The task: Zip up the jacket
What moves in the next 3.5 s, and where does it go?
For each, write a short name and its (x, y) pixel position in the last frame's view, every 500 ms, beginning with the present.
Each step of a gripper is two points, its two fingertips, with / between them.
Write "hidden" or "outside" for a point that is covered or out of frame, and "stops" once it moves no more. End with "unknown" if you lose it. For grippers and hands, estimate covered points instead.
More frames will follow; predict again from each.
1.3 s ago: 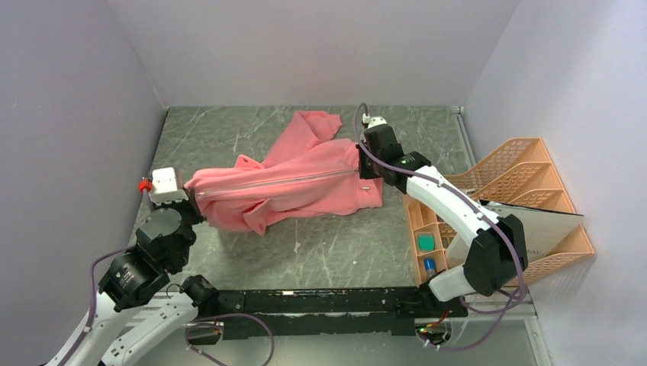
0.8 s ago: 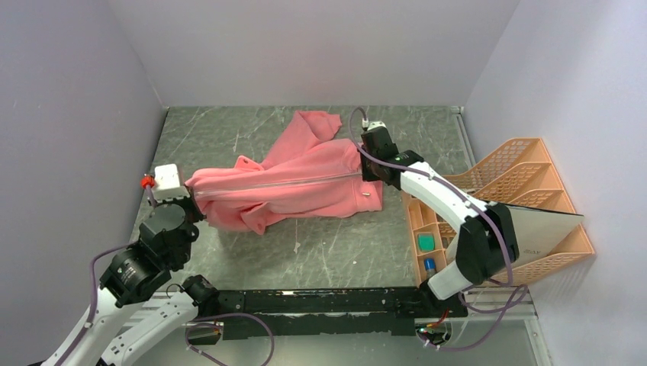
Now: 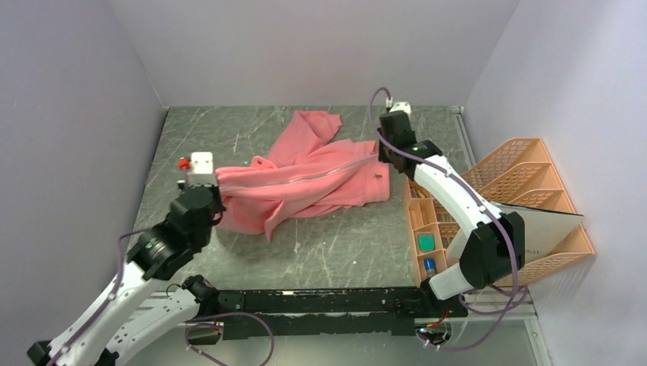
robot's left gripper: (211, 182)/(212, 182) (207, 181)/(240, 182) (226, 175)/(259, 177) (219, 165)/(252, 167) (209, 171)/(240, 166) (197, 168)/(229, 162) stops
robot's right gripper: (388, 152)/(388, 152) (378, 144)/(396, 144) (361, 149)/(388, 152) (372, 154)/(399, 151) (375, 166)/(403, 157) stops

